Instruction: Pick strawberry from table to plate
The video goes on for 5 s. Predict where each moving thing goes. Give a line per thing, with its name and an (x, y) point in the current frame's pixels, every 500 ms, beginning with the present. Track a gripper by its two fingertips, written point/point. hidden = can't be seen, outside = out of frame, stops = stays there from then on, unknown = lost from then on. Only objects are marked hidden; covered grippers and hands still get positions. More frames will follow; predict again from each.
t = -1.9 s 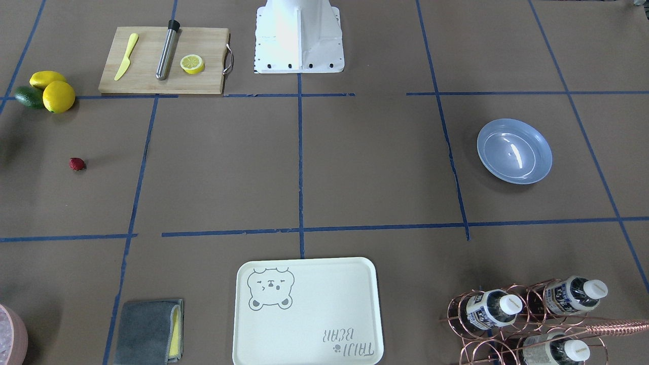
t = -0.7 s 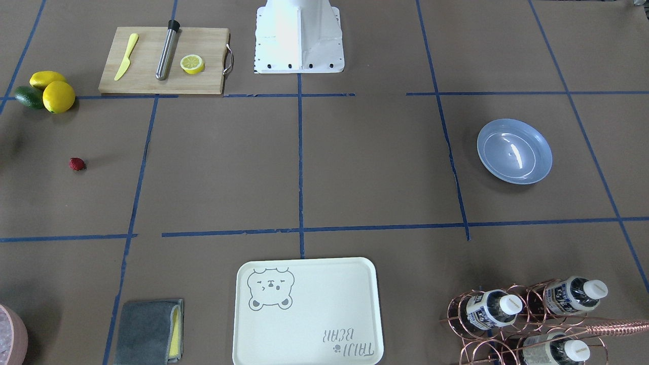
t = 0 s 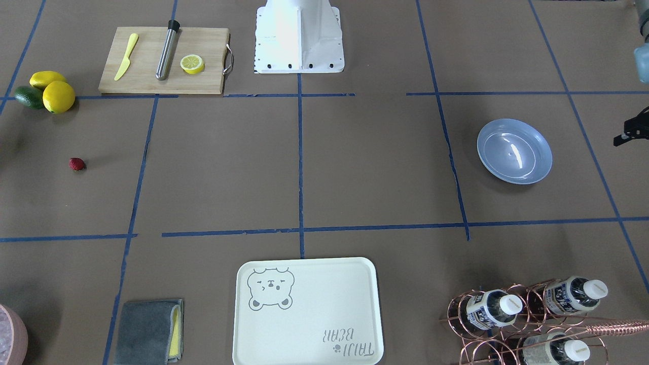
blue plate: (514, 151) (514, 151) (514, 151) (513, 151) (507, 150) (497, 149) (455, 149) (396, 150) (337, 151) (306, 150) (299, 149)
robot's left gripper: (648, 159)/(614, 143) (592, 164)/(563, 147) (573, 168)/(545, 152) (561, 170)/(535, 154) (550, 167)/(534, 157) (533, 160)/(531, 159) (490, 154)/(488, 153) (405, 144)/(403, 143) (358, 151)/(356, 151) (341, 153)/(339, 152) (330, 151)/(328, 150)

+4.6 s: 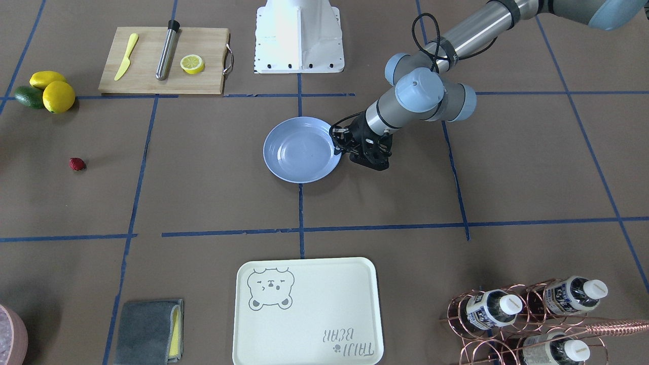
red strawberry: (77, 164) (77, 164) (77, 164) (77, 164) (77, 164) (77, 164) (112, 159) (180, 149) (241, 142) (279, 145) (297, 147)
robot's left gripper: (338, 152)/(336, 152) (332, 151)/(325, 149) (341, 157)/(317, 148) (343, 157)/(315, 147) (344, 158)/(316, 148) (345, 159)/(317, 150) (367, 166)/(338, 156) (447, 168)/(416, 155) (562, 160)/(525, 144) (598, 156)/(557, 140) (600, 153)/(559, 138)
robot's right gripper: outside outside (46, 158)/(8, 166) (96, 163)/(60, 166) (95, 165)/(61, 166) (89, 168)/(71, 168) (101, 162)/(88, 163) (166, 158)/(155, 158) (262, 144)/(250, 143) (304, 143)/(293, 142) (305, 156)/(294, 153)

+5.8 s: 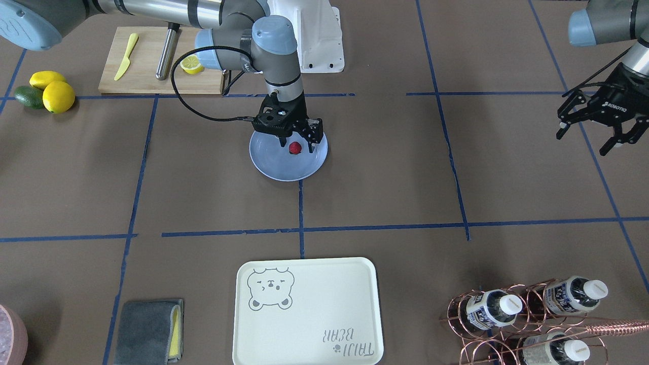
robot's left gripper: (600, 154)/(559, 139) (599, 156)/(559, 140) (600, 157)/(559, 142) (630, 156)/(587, 143) outside/(626, 129) outside/(633, 117) outside/(634, 114) stops
robot's right gripper: (310, 153)/(286, 148) (282, 132)/(249, 127) (166, 135)/(128, 132) (33, 145)/outside outside outside stops

